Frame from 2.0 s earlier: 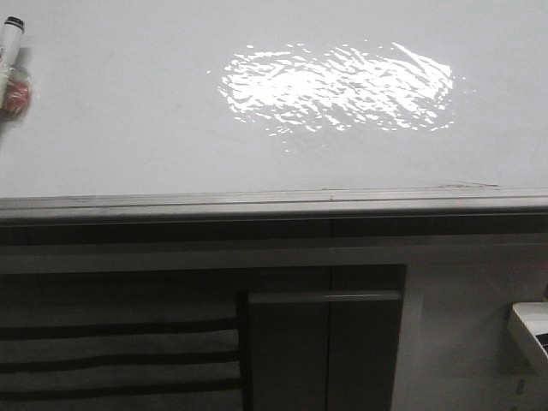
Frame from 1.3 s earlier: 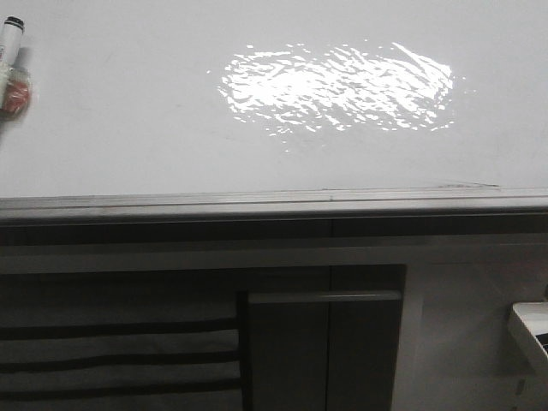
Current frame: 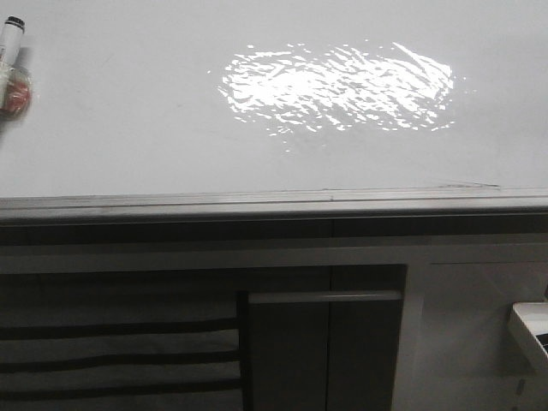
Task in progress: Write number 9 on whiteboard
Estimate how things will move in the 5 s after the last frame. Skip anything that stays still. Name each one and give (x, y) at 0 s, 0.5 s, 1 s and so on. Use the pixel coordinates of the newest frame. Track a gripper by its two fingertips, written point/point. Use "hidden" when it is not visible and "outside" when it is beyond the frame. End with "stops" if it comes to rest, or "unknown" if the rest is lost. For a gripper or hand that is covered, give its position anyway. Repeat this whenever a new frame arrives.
white marker with taped red magnet: (8, 79) (8, 79) (8, 79) (8, 79) (7, 79) (6, 79) (9, 80) (21, 78) (45, 67) (79, 60) (127, 61)
left gripper: outside outside outside outside outside (0, 129)/(7, 128) (0, 129)/(2, 129) (0, 126)/(1, 127) outside outside (19, 122)/(53, 87)

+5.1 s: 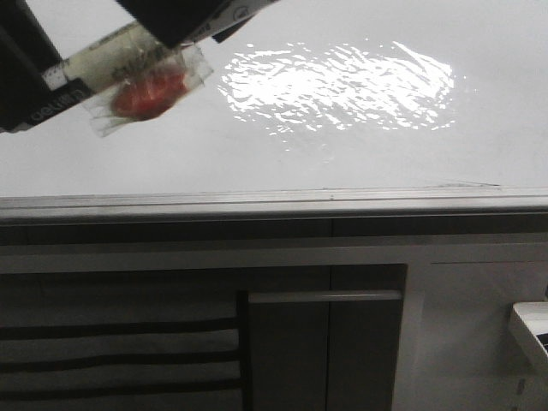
white marker with taped red magnet: (137, 62) (141, 50) (144, 46) (373, 1) (469, 26) (412, 49) (381, 60) (375, 79) (376, 88) (389, 64) (422, 9)
left gripper: (19, 122)/(53, 87) (41, 106)/(67, 72) (41, 104)/(68, 70) outside outside outside outside outside outside outside (203, 98)/(205, 47)
right gripper: (164, 39)/(218, 38) (156, 56)/(197, 53) (158, 55)/(195, 51) outside (477, 26)/(510, 40) (414, 53)/(444, 62) (374, 68)/(401, 72) (367, 86)/(396, 89) (369, 94)/(398, 96) (402, 71)/(423, 67) (467, 17)/(480, 3)

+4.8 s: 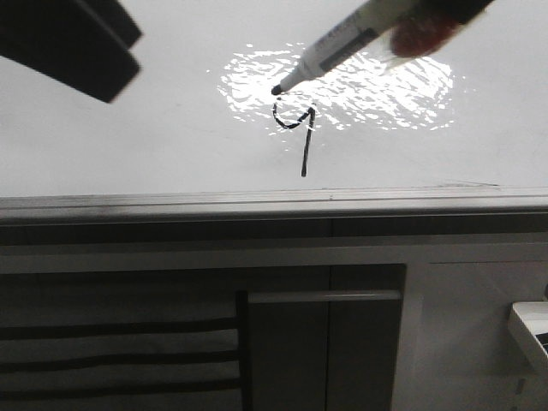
white marker with taped red magnet: (409, 4) (439, 17) (451, 20) (339, 24) (152, 32) (35, 42) (24, 56) (12, 70) (8, 76) stops
left gripper: (125, 86)/(135, 41) (310, 116)/(302, 55) (384, 122)/(370, 61) (284, 113)/(273, 64) (117, 105)/(109, 68) (15, 100)/(10, 73) (9, 99)/(8, 79) (2, 98)/(6, 85) outside outside outside
right gripper: (454, 12)/(464, 0) (484, 23)/(501, 7) (497, 26)/(516, 9) outside outside outside outside outside outside outside outside

